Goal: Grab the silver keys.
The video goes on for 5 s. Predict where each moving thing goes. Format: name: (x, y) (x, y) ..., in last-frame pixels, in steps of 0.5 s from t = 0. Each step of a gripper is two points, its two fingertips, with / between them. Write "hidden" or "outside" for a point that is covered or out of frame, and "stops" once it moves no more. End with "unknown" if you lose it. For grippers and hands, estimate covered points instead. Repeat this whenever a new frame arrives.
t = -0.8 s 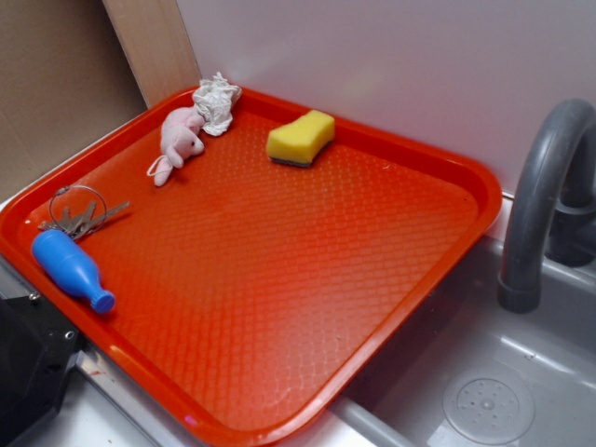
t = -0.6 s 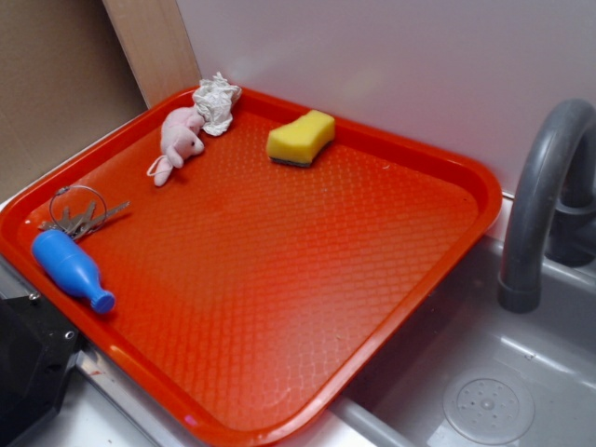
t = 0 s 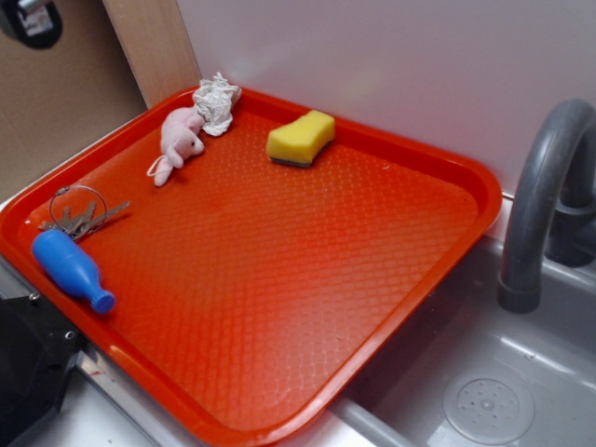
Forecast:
silver keys on wire ring: (80, 215) (80, 215) (80, 215) (80, 215) (80, 215) (80, 215) (80, 216) (81, 216) (81, 217) (79, 198) (76, 167)
robot's right gripper: (5, 21)/(43, 39) (14, 26)/(47, 60) (66, 97)/(78, 136) (115, 176)/(125, 207) (99, 179)/(104, 207) (97, 177)/(103, 205) (86, 194)/(92, 228) (82, 199)/(86, 234) (72, 195)/(77, 225) (76, 207)/(80, 222) (84, 199)/(87, 209)

